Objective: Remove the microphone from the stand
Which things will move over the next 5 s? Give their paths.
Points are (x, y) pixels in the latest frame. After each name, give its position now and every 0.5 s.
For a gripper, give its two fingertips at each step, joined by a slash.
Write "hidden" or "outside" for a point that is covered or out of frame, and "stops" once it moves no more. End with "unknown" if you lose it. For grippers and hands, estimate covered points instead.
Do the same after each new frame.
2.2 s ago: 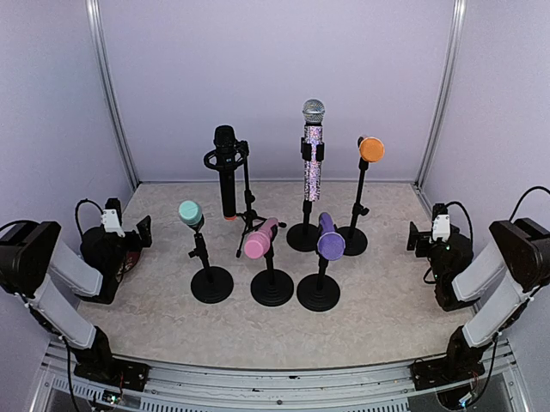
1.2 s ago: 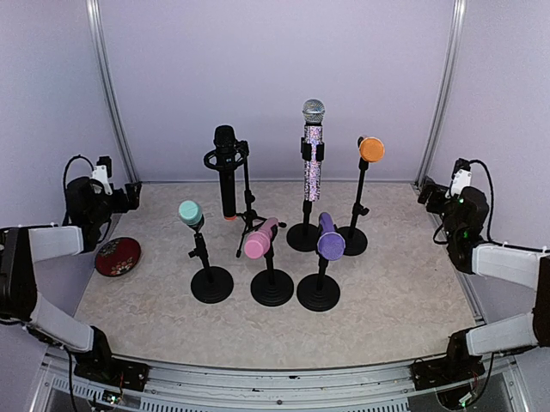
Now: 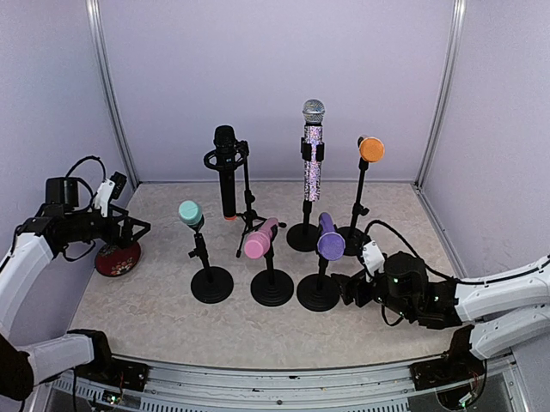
purple microphone: (329, 238) (329, 238) (329, 238) (333, 235) (337, 219) (334, 191) (324, 177) (315, 156) (322, 144) (331, 147) (337, 150)
black round-base stand with ring clip: (320, 276) (320, 276) (320, 276) (320, 276) (320, 270) (319, 259) (310, 252) (296, 237) (293, 232) (293, 236) (279, 243)
robot's left gripper: (128, 214)/(149, 226) (134, 220)/(153, 235) (141, 211)/(159, 228) (139, 201)/(157, 219) (152, 164)/(167, 186) (185, 151)/(196, 173) (207, 151)/(216, 175) (271, 165)/(279, 186) (313, 172)/(322, 188) (326, 180)/(329, 185) (331, 188)/(333, 193)
robot's right gripper: (332, 276)/(359, 260) (326, 267)/(354, 251) (331, 257)/(367, 230) (314, 240)/(337, 220) (319, 225)/(335, 209) (317, 196)/(334, 177) (307, 172)/(325, 152) (297, 152)/(317, 130) (311, 138)/(332, 117) (316, 142)/(336, 122) (338, 151)/(355, 130)

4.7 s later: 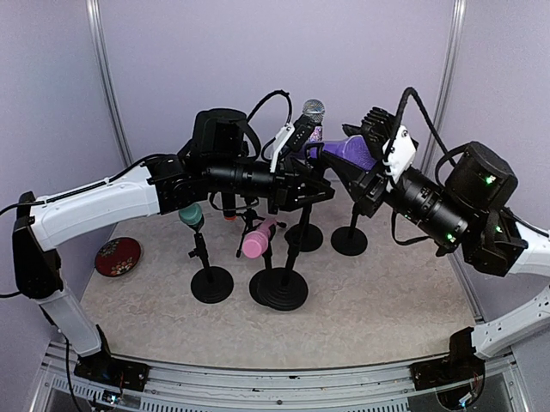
purple microphone: (337, 152) (337, 149) (305, 141) (259, 128) (222, 118) (278, 132) (334, 146) (368, 203) hidden hidden hidden
black round-base stand with ring clip: (293, 240) (271, 245) (231, 247) (176, 224) (126, 201) (131, 193) (137, 185) (151, 188) (168, 176) (175, 179) (174, 189)
robot's left gripper: (328, 185)/(331, 191) (322, 188)/(323, 193) (290, 186)/(289, 191) (240, 154)/(239, 159) (185, 142)/(183, 147) (140, 123)/(140, 128) (137, 129)/(140, 132) (155, 140)/(159, 143) (174, 137)/(178, 140) (178, 139)/(182, 142) (164, 140)/(182, 149)
robot's right gripper: (324, 150)/(343, 129) (330, 145)/(346, 122) (296, 136)/(312, 112) (251, 117)/(270, 93) (212, 119)/(231, 96) (280, 56)/(299, 38) (332, 127)/(349, 114) (359, 202)/(377, 196) (363, 240)/(379, 239) (388, 230)/(403, 234) (397, 214)/(409, 221)

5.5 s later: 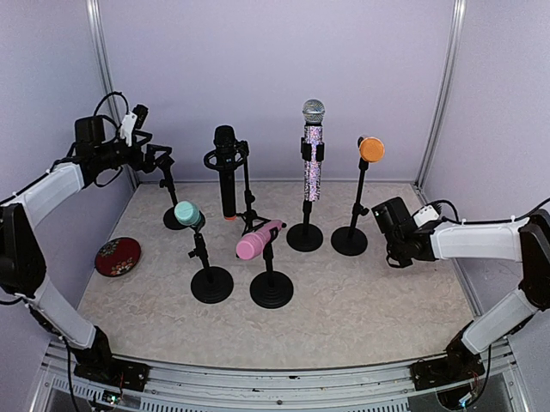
pink microphone: (258, 239) (258, 239) (258, 239) (258, 239) (258, 239) (258, 239) (258, 237) (263, 217) (274, 173) (275, 150) (264, 151)
black round-base stand with U-shaped clip: (272, 275) (272, 275) (272, 275) (272, 275) (272, 275) (272, 275) (272, 274) (267, 258) (258, 225) (250, 213) (244, 217)
robot's left gripper: (152, 137)/(170, 150) (147, 152)/(165, 166) (146, 154)/(163, 168) (146, 160)/(160, 174) (142, 167)/(155, 180) (148, 186)/(161, 202) (150, 188)/(163, 205) (176, 174)/(182, 201) (226, 168)/(230, 192) (256, 167)/(261, 187) (263, 176)/(264, 187)
robot's right gripper: (404, 225)/(412, 236) (403, 258)/(413, 267) (393, 267)/(412, 279) (382, 240)/(413, 253) (324, 260)/(358, 234) (265, 255)/(287, 212) (243, 250)/(251, 226) (243, 233)/(251, 214) (262, 173)/(277, 152) (255, 157)/(273, 131) (242, 163)/(259, 135)

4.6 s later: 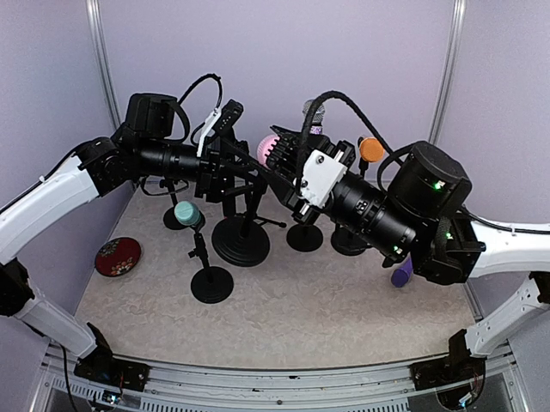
pink microphone: (272, 151) (262, 150) (260, 156) (262, 171) (266, 178) (271, 179) (333, 138) (359, 122) (382, 166) (384, 204) hidden
black round-base stand with U-shaped clip: (247, 215) (243, 218) (242, 220) (232, 216) (227, 212) (228, 211) (227, 214) (235, 203) (191, 156) (140, 154) (134, 186)
orange microphone: (370, 148) (370, 148) (370, 148) (370, 148) (370, 148) (370, 148) hidden (371, 149) (380, 150) (385, 151) (385, 151)
robot's left gripper: (258, 167)/(263, 185) (264, 177)/(264, 184) (264, 172)/(263, 178) (262, 177)/(259, 184) (261, 173)/(257, 180) (261, 170)/(258, 177) (254, 182)/(256, 185) (271, 164)/(272, 168) (244, 93)/(243, 95) (143, 104)/(144, 105) (146, 173)/(149, 175)
robot's right gripper: (254, 159)/(271, 132) (240, 164)/(256, 136) (239, 161)/(258, 131) (235, 182)/(255, 145) (237, 190)/(260, 149) (238, 189)/(263, 145) (296, 132)/(339, 79) (336, 119)/(362, 99) (391, 149)/(413, 138) (372, 198)/(390, 186) (371, 227)/(386, 218)

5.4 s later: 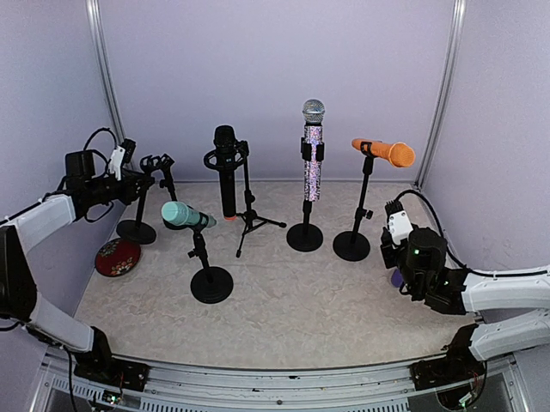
black round-base stand with U-shaped clip: (140, 206) (137, 189) (142, 196) (145, 203) (141, 209) (140, 209) (140, 209) hidden hidden hidden hidden
robot's left gripper: (148, 177)/(152, 179) (141, 163)/(146, 165) (146, 163)/(150, 165) (142, 174)/(154, 177) (131, 166)/(152, 174) (123, 160)/(143, 170) (146, 185)/(159, 202) (168, 220)/(175, 235) (184, 225)/(188, 237) (197, 226)/(199, 236) (203, 237)/(205, 242)
robot's right gripper: (386, 228)/(401, 223) (388, 221)/(403, 218) (384, 216)/(398, 218) (375, 275)/(389, 273) (370, 282)/(393, 283) (358, 263)/(384, 263) (292, 252)/(321, 234) (191, 222)/(218, 188) (168, 232)/(184, 198) (170, 224)/(178, 206) (172, 227)/(180, 208)

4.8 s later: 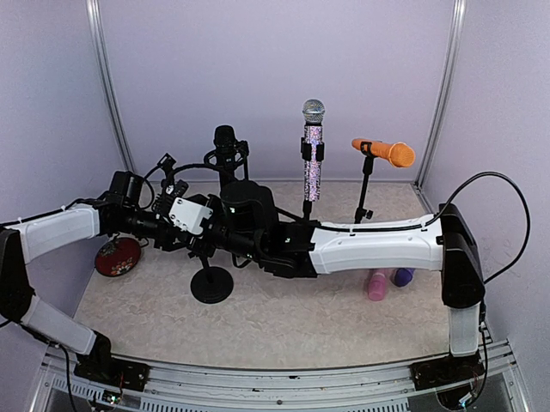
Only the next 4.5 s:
pink microphone: (379, 271) (379, 271) (379, 271) (379, 271) hidden hidden hidden (382, 272) (389, 273) (396, 275)
teal microphone: hidden (191, 215) (192, 213) (180, 203) (239, 249) (284, 257) (329, 265) (364, 271) (372, 276) (381, 282)
black round-base stand with adjustment knob: (207, 268) (213, 271) (204, 266) (183, 245) (172, 226) (170, 225) stops
robot's left gripper: (199, 232)/(201, 239) (208, 235)/(208, 237) (201, 230)/(202, 233) (180, 212)/(183, 215) (170, 197)/(173, 200) (163, 193)/(176, 203) (151, 188)/(167, 205) (149, 196)/(163, 215) (148, 192)/(161, 211) (146, 192)/(159, 212)
robot's right gripper: (171, 226)/(179, 207) (177, 220)/(186, 201) (183, 221)/(191, 201) (167, 210)/(177, 184) (227, 254)/(237, 233) (306, 273)/(319, 259) (332, 263)/(346, 253) (358, 278)/(373, 272) (350, 288)/(377, 282) (355, 265)/(369, 267)

